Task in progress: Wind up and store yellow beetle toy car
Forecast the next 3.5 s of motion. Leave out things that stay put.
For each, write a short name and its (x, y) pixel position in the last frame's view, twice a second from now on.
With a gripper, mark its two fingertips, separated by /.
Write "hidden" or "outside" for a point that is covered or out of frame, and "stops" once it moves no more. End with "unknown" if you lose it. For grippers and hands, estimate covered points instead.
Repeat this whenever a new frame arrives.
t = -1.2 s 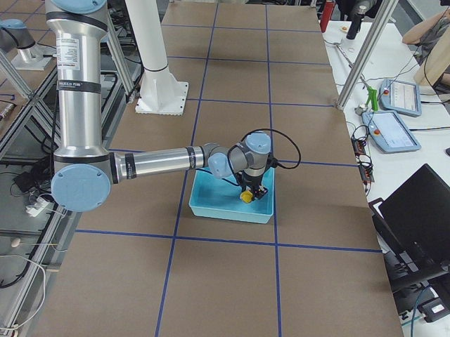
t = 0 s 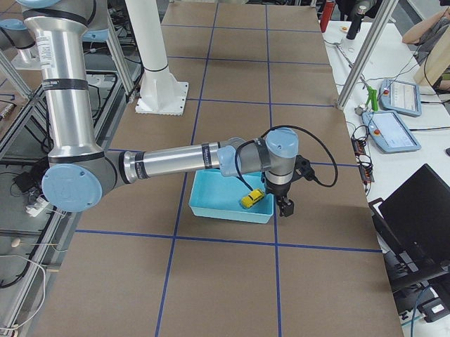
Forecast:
robot's right gripper: (268, 196)/(281, 217) (264, 220)/(263, 246) (258, 225)/(255, 251) (256, 224)/(253, 249) (257, 222)/(254, 248) (253, 220)/(250, 246) stops

